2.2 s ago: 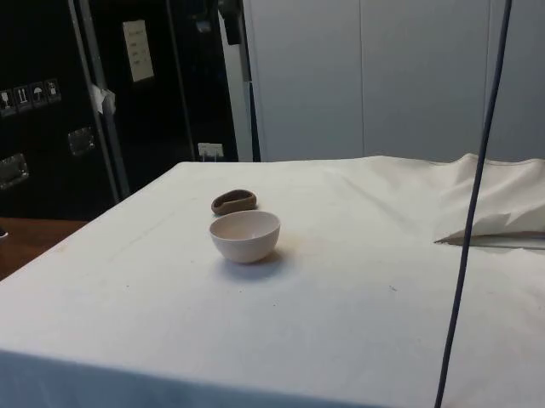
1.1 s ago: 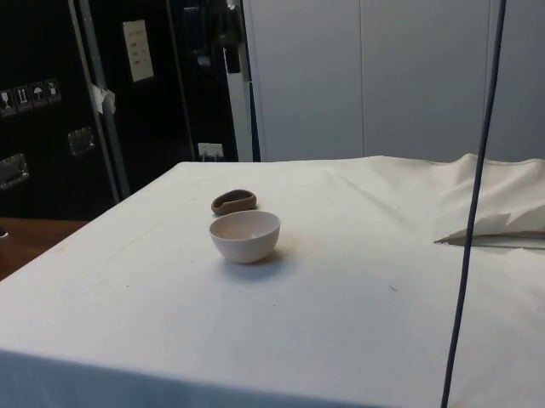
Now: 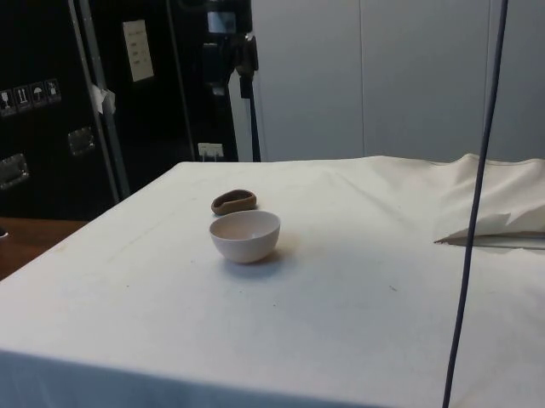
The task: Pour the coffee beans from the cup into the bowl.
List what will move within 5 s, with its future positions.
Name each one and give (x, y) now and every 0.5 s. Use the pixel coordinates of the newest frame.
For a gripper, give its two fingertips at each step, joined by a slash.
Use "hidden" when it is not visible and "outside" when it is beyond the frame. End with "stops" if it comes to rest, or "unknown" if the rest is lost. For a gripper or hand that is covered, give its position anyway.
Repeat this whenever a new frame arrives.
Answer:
black two-finger gripper: (219, 94)/(247, 98) (221, 110)/(251, 109) (224, 126)/(254, 123) (225, 144)/(258, 141) (232, 166)/(261, 152) (237, 172)/(267, 157) (240, 178)/(269, 164) (240, 183)/(269, 170) (240, 190)/(269, 177) (241, 196)/(271, 183) (242, 199)/(272, 187)

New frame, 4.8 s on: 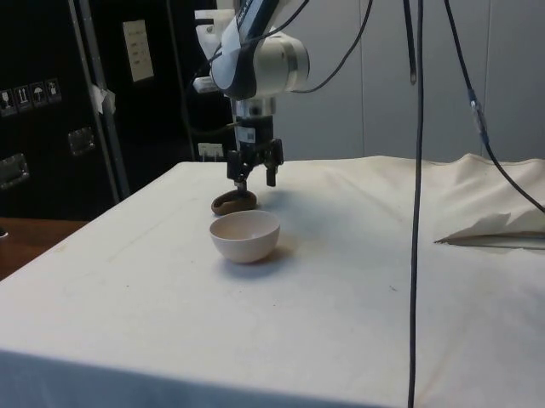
small brown oval cup: (234, 202) (234, 202) (235, 202) (237, 202) (239, 199) (240, 196) (240, 186) (239, 170) (240, 163) (242, 156) (244, 144)
black two-finger gripper: (242, 198)/(272, 186) (241, 199)/(271, 188) (241, 198)/(268, 186) (245, 198)/(263, 191) (248, 197)/(260, 192) (251, 195)/(257, 192) (251, 185)/(255, 181) (249, 168)/(253, 165) (250, 159)/(254, 157) (252, 151)/(256, 148) (252, 139)/(256, 136)

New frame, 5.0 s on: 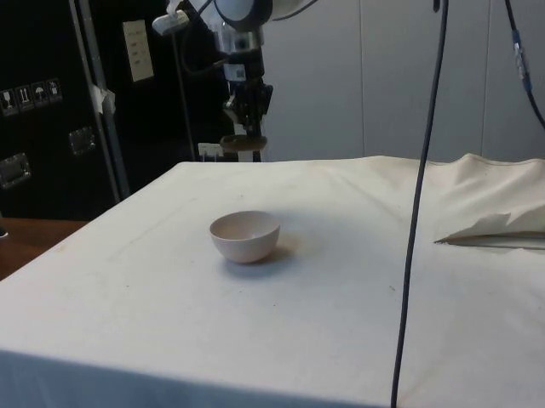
small brown oval cup: (244, 144) (243, 135) (241, 128) (237, 130) (236, 132) (242, 136) (246, 146) (246, 153) (246, 160) (248, 158) (249, 155)
black two-finger gripper: (252, 139)/(256, 136) (250, 130)/(255, 127) (250, 122)/(255, 120) (245, 123)/(250, 121) (245, 125)/(250, 122) (250, 129)/(255, 127) (253, 139)/(258, 136) (253, 145)/(258, 143) (253, 151)/(258, 148) (254, 148)/(259, 145) (254, 144)/(259, 141)

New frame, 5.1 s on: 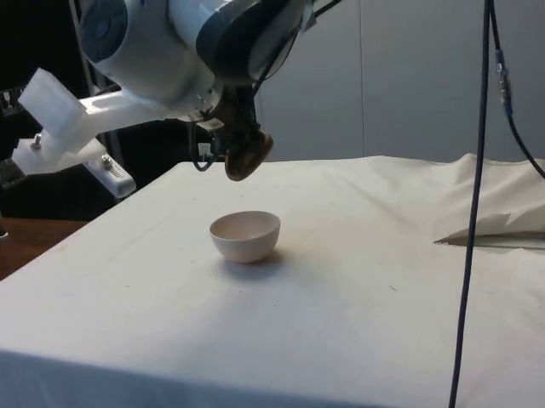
small brown oval cup: (249, 154) (249, 147) (246, 146) (241, 148) (240, 146) (242, 143) (241, 141) (239, 140) (238, 143) hidden hidden
black two-finger gripper: (254, 143)/(259, 140) (252, 135)/(257, 133) (249, 134)/(254, 131) (245, 135)/(250, 133) (244, 133)/(249, 130) (245, 129)/(250, 127) (243, 128)/(249, 125) (241, 127)/(246, 124) (240, 129)/(245, 127) stops

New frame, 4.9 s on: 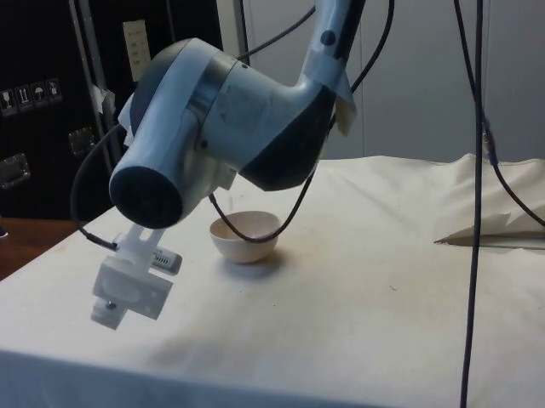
small brown oval cup: hidden hidden hidden hidden hidden hidden hidden hidden (233, 134) (229, 125) (224, 116)
black two-finger gripper: (239, 133)/(244, 130) (241, 133)/(246, 131) (243, 141)/(248, 139) (248, 145)/(253, 143) (249, 145)/(254, 142) (249, 143)/(254, 140) (248, 138)/(253, 135) (244, 128)/(249, 126) (236, 120)/(241, 117) (232, 112)/(237, 109) (227, 104)/(232, 101)

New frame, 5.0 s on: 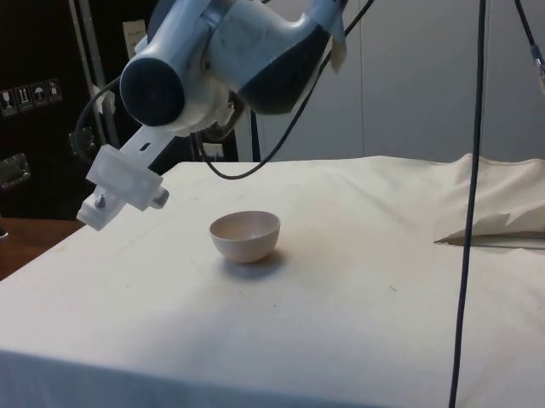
small brown oval cup: (224, 116) (225, 117) (226, 118) (229, 122) (232, 125) (230, 125) (229, 127) (223, 133) (216, 142) (213, 154) (213, 161)
black two-finger gripper: (227, 104)/(232, 101) (228, 105)/(233, 103) (229, 106)/(234, 104) (233, 110)/(238, 108) (236, 115)/(241, 112) (234, 116)/(239, 113) (233, 117)/(238, 115) (227, 124)/(232, 122) (221, 134)/(226, 131) (217, 146)/(222, 144) (217, 154)/(222, 151)

